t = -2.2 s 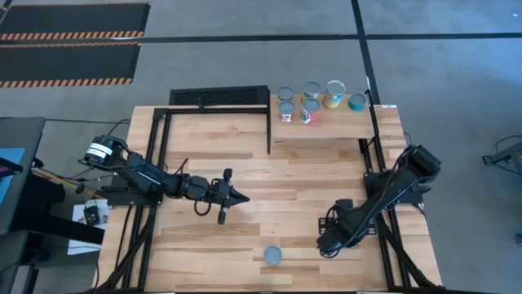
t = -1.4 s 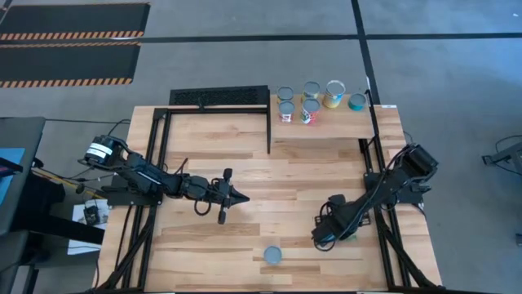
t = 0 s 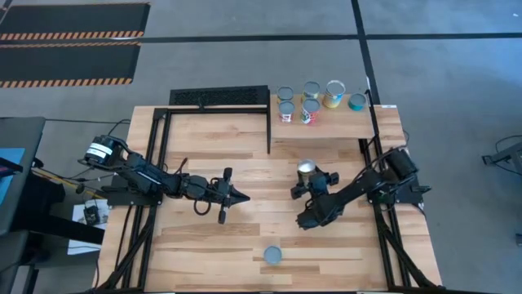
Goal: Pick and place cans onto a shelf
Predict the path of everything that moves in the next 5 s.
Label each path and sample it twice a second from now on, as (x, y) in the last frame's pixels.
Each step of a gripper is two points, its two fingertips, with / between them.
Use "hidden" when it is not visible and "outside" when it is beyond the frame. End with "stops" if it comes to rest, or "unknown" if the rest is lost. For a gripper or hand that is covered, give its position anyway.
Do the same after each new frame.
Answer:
large yellow-green can: (307, 172) (306, 174) (308, 181) (308, 180) (302, 178) (300, 181) (297, 181) (297, 181) (298, 181) (298, 181) hidden
robot's right gripper: (298, 173)/(313, 168) (296, 176)/(313, 170) (297, 183)/(314, 176) (299, 182)/(315, 173) (293, 180)/(308, 172) (290, 187)/(307, 177) (286, 186)/(302, 174) (292, 185)/(306, 170) (301, 190)/(300, 178) (298, 185)/(298, 183) (296, 184)/(296, 184)

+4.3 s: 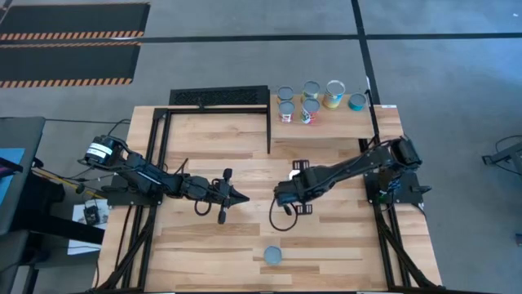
large yellow-green can: (298, 181) hidden hidden hidden hidden (332, 111) (334, 109) stops
robot's right gripper: (298, 188)/(298, 183) (298, 184)/(298, 184) (305, 180)/(305, 180) (320, 150)/(320, 150) (329, 123)/(329, 123) (334, 116)/(334, 115) (335, 114)/(335, 113) (336, 113)/(337, 109) (330, 112)/(330, 110) (296, 170)/(296, 169) (283, 247)/(282, 241)

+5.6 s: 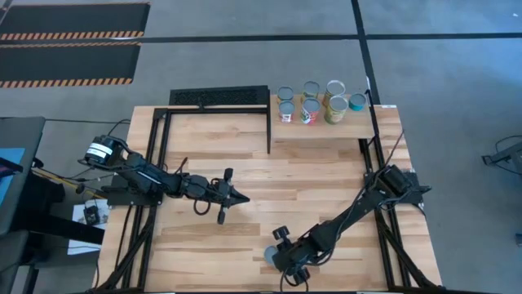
short green can: (272, 256) hidden hidden hidden (359, 118) (357, 118) (361, 119) (360, 119) (360, 120) (360, 120) hidden
robot's right gripper: (281, 264)/(278, 257) (289, 234)/(289, 233) (332, 166)/(332, 166) (356, 126)/(356, 126) (353, 119)/(353, 119) (350, 120)/(353, 118) (355, 118)/(359, 116) (360, 118)/(360, 118) (355, 118)/(355, 118) (355, 117)/(355, 117) (340, 120)/(340, 120)

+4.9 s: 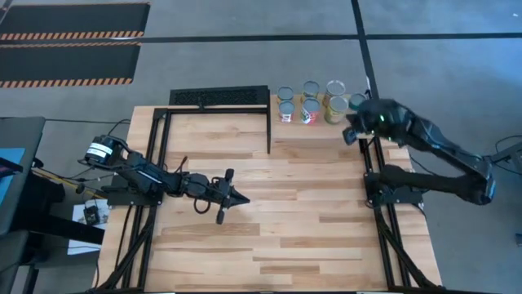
robot's left gripper: (250, 201)/(250, 201) (251, 195)/(251, 195) (251, 190)/(251, 190) (251, 179)/(251, 179) (249, 171)/(249, 171) (234, 165)/(234, 165) (219, 163)/(219, 163) (209, 165)/(209, 165) (205, 170)/(205, 170) stops
robot's right gripper: (346, 115)/(346, 115) (322, 146)/(322, 146) (316, 168)/(316, 168) (319, 171)/(319, 171) (322, 171)/(322, 171) (325, 169)/(325, 169) (327, 166)/(328, 166) (328, 161)/(328, 161) (327, 153)/(327, 153) stops

